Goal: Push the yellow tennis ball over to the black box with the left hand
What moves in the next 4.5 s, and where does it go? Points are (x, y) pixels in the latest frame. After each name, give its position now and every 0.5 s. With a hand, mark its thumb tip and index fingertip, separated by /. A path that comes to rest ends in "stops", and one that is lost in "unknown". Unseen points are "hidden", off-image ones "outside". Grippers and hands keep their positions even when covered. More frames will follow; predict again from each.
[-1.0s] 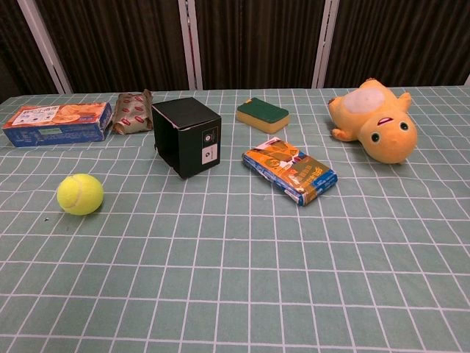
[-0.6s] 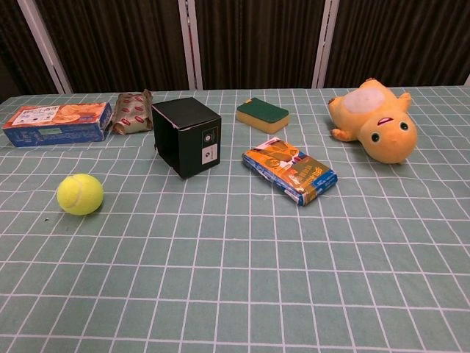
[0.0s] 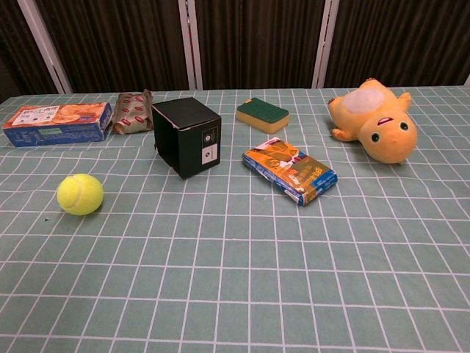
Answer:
yellow tennis ball: (80, 194) (80, 194) (101, 181) (116, 174) (119, 173) (133, 165) (144, 157) (158, 149) (174, 143) (183, 140)
left robot hand: outside (10, 248)/(16, 244) (57, 229)/(62, 227) (69, 220)/(74, 217) (68, 209)/(72, 206) (94, 202)/(99, 199) (113, 194)/(122, 191) (134, 186)/(145, 182) (150, 166)/(161, 160) (144, 171)/(173, 160)

